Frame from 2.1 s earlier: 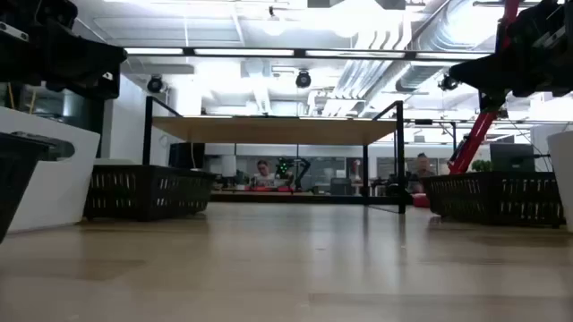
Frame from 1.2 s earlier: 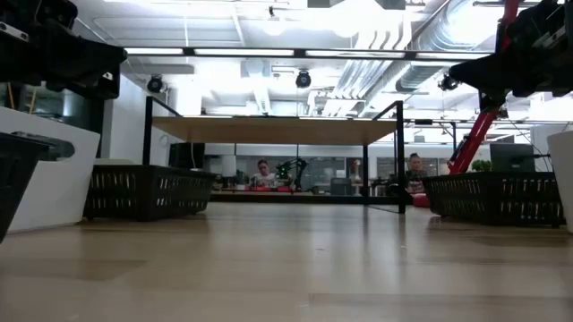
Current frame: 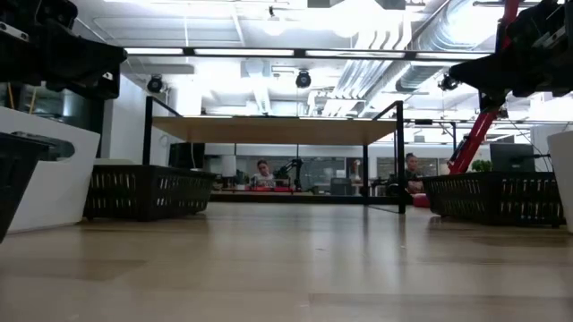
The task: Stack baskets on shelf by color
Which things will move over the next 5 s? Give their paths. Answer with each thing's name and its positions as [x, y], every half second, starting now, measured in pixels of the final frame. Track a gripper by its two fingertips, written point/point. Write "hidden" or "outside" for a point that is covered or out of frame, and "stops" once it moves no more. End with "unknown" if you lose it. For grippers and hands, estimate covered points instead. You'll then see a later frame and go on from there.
black slotted basket: [497, 199] [497, 199] [497, 199] [497, 199] [497, 199] [497, 199] [497, 199] [499, 198] [492, 181] [423, 111] [355, 41]
robot's right gripper: [449, 73]/[449, 73] [449, 73]/[449, 73] [465, 0]/[465, 0] outside/[446, 7] [433, 48]/[448, 71] [441, 118]/[463, 124] [421, 129]/[446, 133] [429, 170]/[454, 173] [448, 202]/[455, 202] [420, 65]/[420, 65] outside

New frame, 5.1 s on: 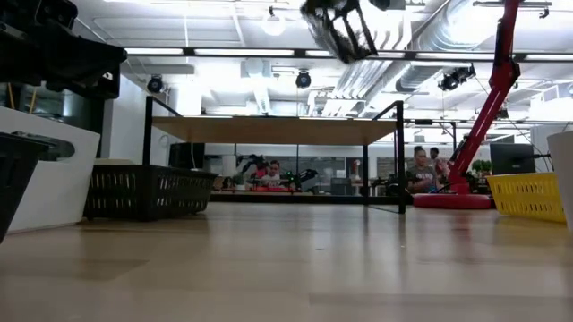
black slotted basket: [341, 27] [343, 85] [348, 95] [343, 104] [343, 105] [343, 105] [343, 105] [341, 105] [339, 105] stops
robot's right gripper: [317, 6]/[317, 6] [321, 86]/[321, 86] [318, 92]/[318, 92] [308, 82]/[324, 86] [343, 77]/[360, 77] [346, 101]/[358, 101] [346, 115]/[358, 115] [355, 116]/[355, 116] stops

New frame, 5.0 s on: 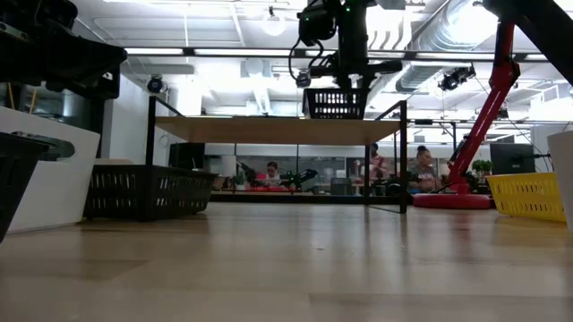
robot's left gripper: [123, 52]/[123, 52] [123, 52]/[123, 52] [123, 52]/[123, 52] [123, 52]/[123, 52] [135, 1]/[135, 1] outside [206, 16]/outside [135, 157]/[160, 142] [135, 160]/[158, 150] [132, 161]/[155, 155] [119, 166]/[142, 161]
robot's right gripper: [354, 114]/[358, 114] [350, 91]/[368, 92] [400, 44]/[415, 49] outside/[420, 19] outside outside outside outside outside outside outside

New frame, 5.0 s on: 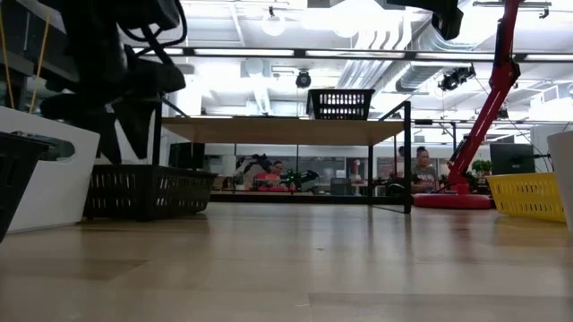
black slotted basket: [149, 192] [150, 192] [156, 187] [206, 110] [295, 22] [332, 50] [337, 64] [341, 78] [341, 91] [341, 102] [341, 102]
robot's left gripper: [119, 166]/[142, 161] [118, 181]/[141, 180] [138, 180]/[140, 180] [188, 98]/[188, 98] [283, 4]/[283, 4] [318, 55]/[318, 55] [314, 66]/[314, 66] [312, 71]/[314, 69] [313, 68]/[320, 57] outside outside
robot's right gripper: outside outside/[386, 0] outside/[387, 2] outside outside outside outside outside outside outside outside

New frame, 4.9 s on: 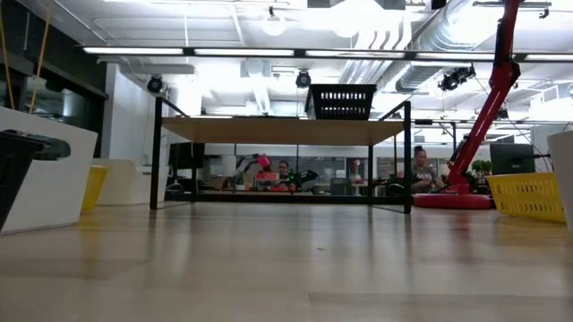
black slotted basket: [12, 179] [12, 179] [12, 179] [12, 179] [12, 179] [12, 179] [12, 179] [12, 179] [12, 179] [60, 108] [112, 33]
robot's left gripper: outside outside outside outside outside outside [96, 7]/outside [78, 98]/outside [56, 162]/outside [25, 199]/outside [179, 31]/[179, 30]

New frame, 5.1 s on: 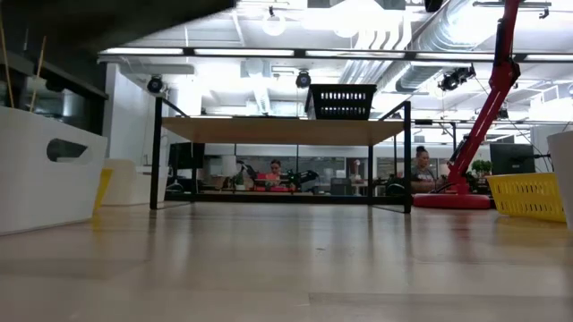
black slotted basket: [125, 13] [254, 7] [336, 29] [336, 45] [335, 59] [343, 60] [344, 58] [344, 57] [342, 56] [340, 70] [341, 98]
robot's left gripper: outside outside [307, 46]/[307, 46] [304, 60]/[304, 60] [309, 59]/[309, 59] [313, 64]/[313, 64] [315, 61]/[316, 60] [318, 57]/[319, 55] [319, 57]/[320, 55] [313, 62]/[317, 58] [303, 53]/[315, 38]

